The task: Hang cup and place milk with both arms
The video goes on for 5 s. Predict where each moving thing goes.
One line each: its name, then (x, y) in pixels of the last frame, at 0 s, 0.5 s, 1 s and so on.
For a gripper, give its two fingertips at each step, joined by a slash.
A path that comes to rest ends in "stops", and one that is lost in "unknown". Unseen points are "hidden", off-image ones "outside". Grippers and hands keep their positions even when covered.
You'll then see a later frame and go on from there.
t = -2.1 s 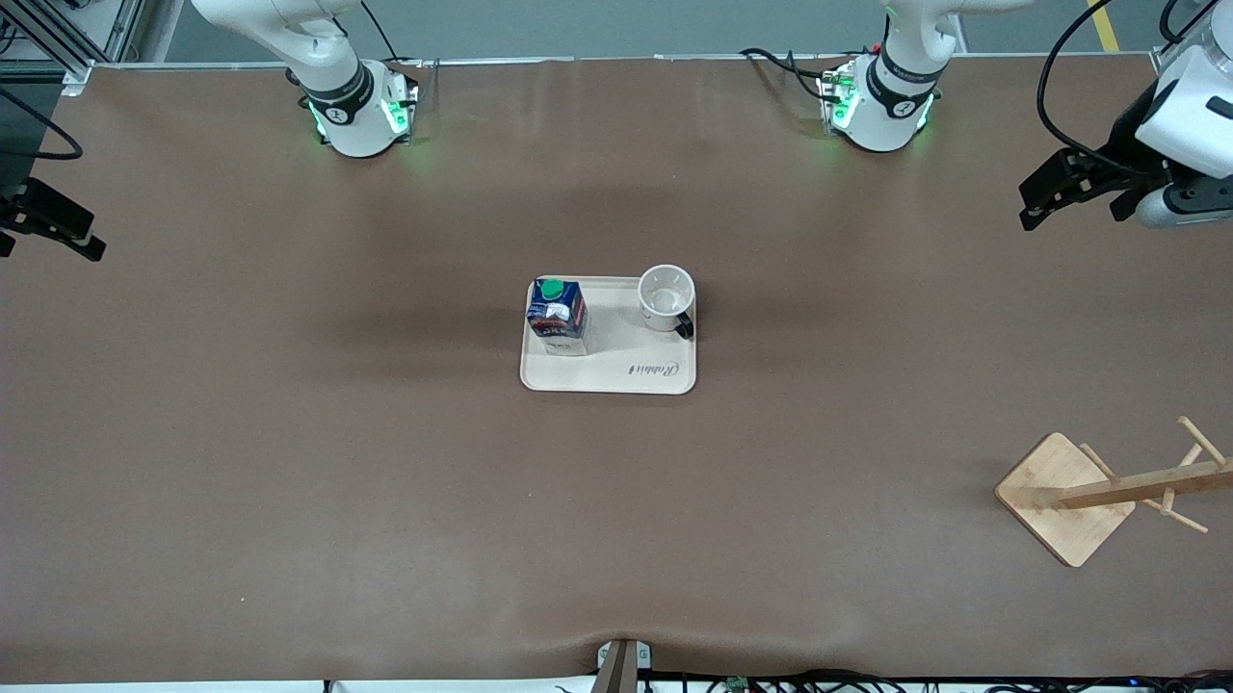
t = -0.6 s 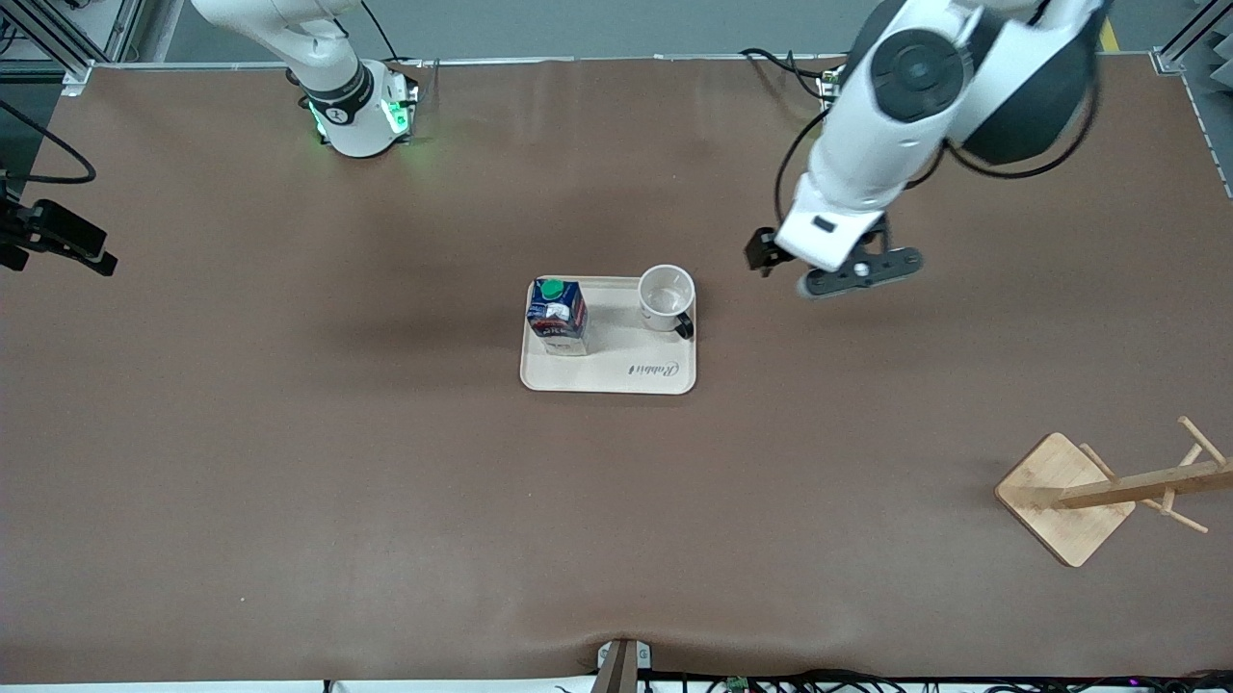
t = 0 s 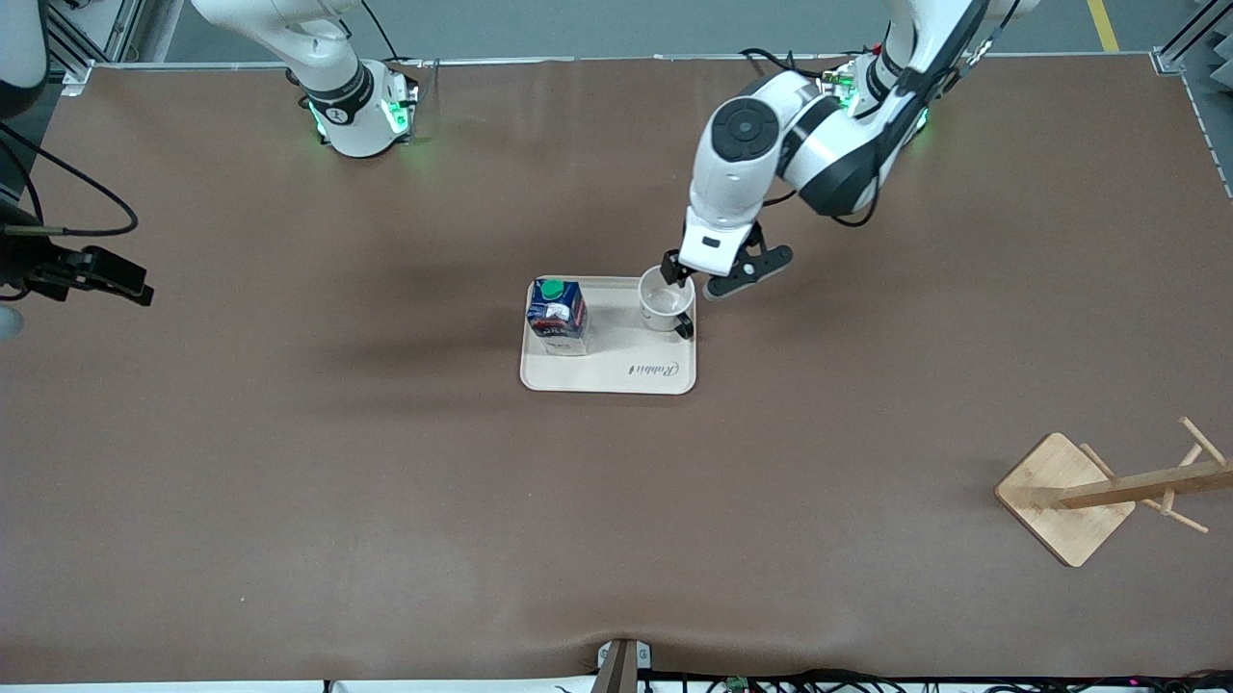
blue milk carton: (557, 316) (557, 316) (557, 316) (557, 316) (557, 316) (557, 316) (557, 316) (558, 317) (568, 314) (478, 326) (365, 342)
white smiley mug: (667, 298) (667, 298) (663, 308) (720, 327) (788, 346) (931, 348) (1020, 328) (1112, 321) (1154, 346) (1165, 368) (1172, 387)
robot's left gripper: (680, 281)/(728, 259) (670, 297)/(704, 274) (679, 293)/(682, 290) (702, 295)/(705, 294) (820, 330)/(824, 328) (967, 342)/(971, 341) (1061, 332)/(1065, 332) (1160, 330)/(1165, 331) (1196, 361)/(1201, 363) (1204, 390)/(1209, 392) (1213, 405)/(1218, 407)
robot's right gripper: (68, 292)/(146, 297) (101, 303)/(176, 306) (179, 315)/(250, 313) (308, 303)/(370, 297) (451, 287)/(511, 297) (511, 287)/(567, 300) (528, 294)/(582, 307) (526, 300)/(569, 314) (545, 298)/(572, 311) (471, 286)/(498, 304) (315, 334)/(346, 348)

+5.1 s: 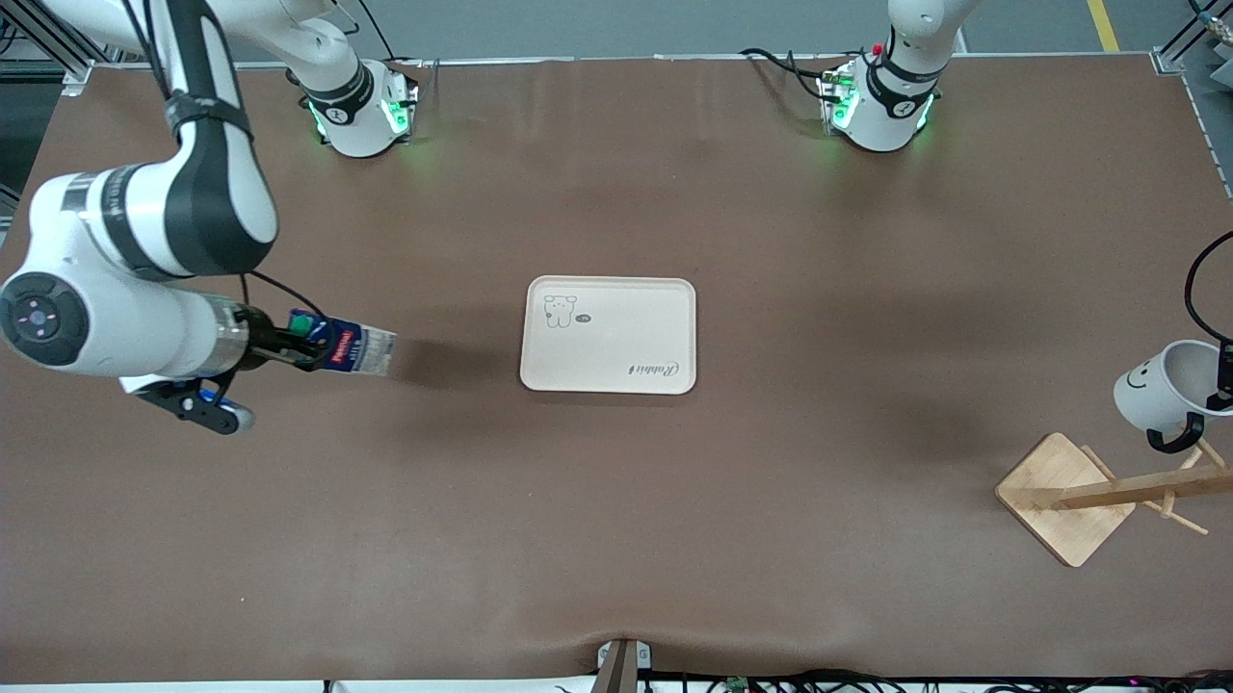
blue milk carton: (343, 345) (257, 356) (264, 364) (261, 362) (256, 360) stops
white smiley mug: (1173, 391) (1185, 402) (1153, 456) (1158, 441) stops
robot's left gripper: (1213, 408)/(1218, 410) (1229, 419)/outside (1206, 422)/outside (1171, 394)/outside (1109, 350)/(1189, 351) (1082, 325)/(1171, 328) (1051, 244)/(1143, 248) (1022, 211)/(1108, 213) (1027, 209)/(1112, 208) (1029, 211)/(1113, 207) (1038, 212)/(1122, 207)
robot's right gripper: (291, 337)/(322, 351) (202, 355)/(232, 361) (214, 359)/(243, 364) (210, 353)/(237, 362) (205, 351)/(231, 361) (197, 349)/(231, 358) (182, 347)/(234, 362) (157, 365)/(212, 379) (131, 391)/(193, 403) (71, 353)/(143, 364) (48, 316)/(123, 326)

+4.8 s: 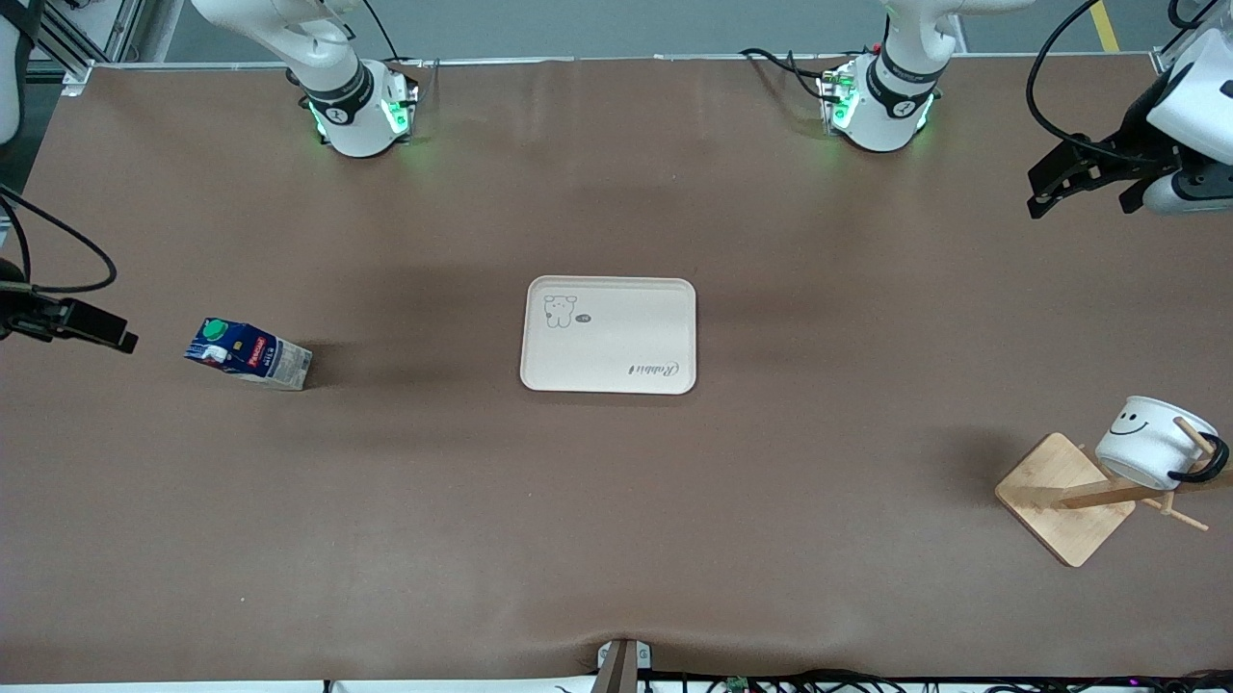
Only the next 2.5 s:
robot's right gripper: (57, 334)/(130, 345) (44, 312)/(120, 322) (14, 302)/(93, 312) (23, 286)/(100, 293) (44, 277)/(119, 283) (29, 270)/(106, 276)

